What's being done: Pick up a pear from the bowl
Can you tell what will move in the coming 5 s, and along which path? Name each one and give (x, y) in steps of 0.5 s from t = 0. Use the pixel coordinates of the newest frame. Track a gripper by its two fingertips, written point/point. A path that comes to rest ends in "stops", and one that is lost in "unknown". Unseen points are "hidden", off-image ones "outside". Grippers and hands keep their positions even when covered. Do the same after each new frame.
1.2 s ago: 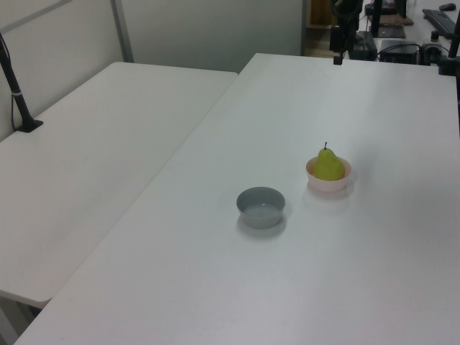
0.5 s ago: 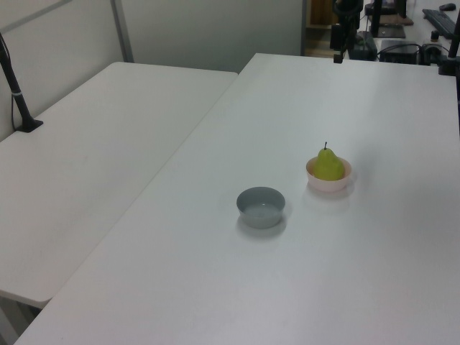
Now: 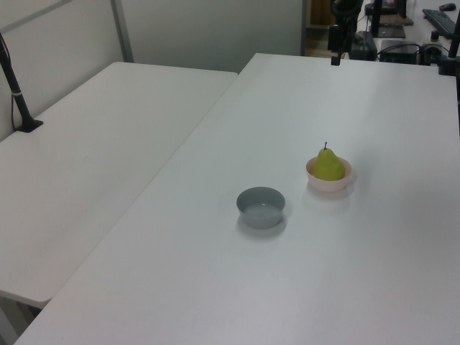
green pear: (328, 167) (328, 167) (328, 167) (328, 167) (329, 167) (329, 167) (329, 167) (328, 149) (335, 110) (333, 117) (327, 134)
gripper: (347, 53)/(336, 66) (331, 73)/(325, 88) (328, 95)/(324, 111) (336, 125)/(336, 144) (333, 145)/(334, 165) (330, 156)/(332, 174) (328, 161)/(330, 176) (329, 144)/(331, 158) (337, 106)/(337, 118) (336, 113)/(335, 124) (330, 128)/(329, 143)

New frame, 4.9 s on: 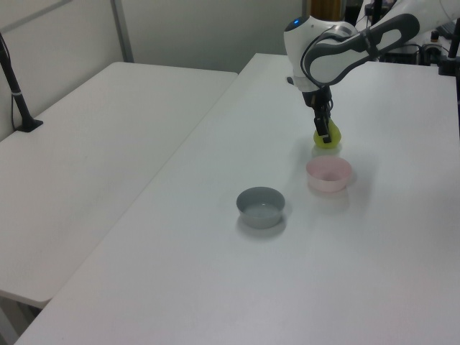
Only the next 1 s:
gripper: (330, 129)/(329, 142) (324, 104)/(320, 121) (351, 50)/(343, 64)

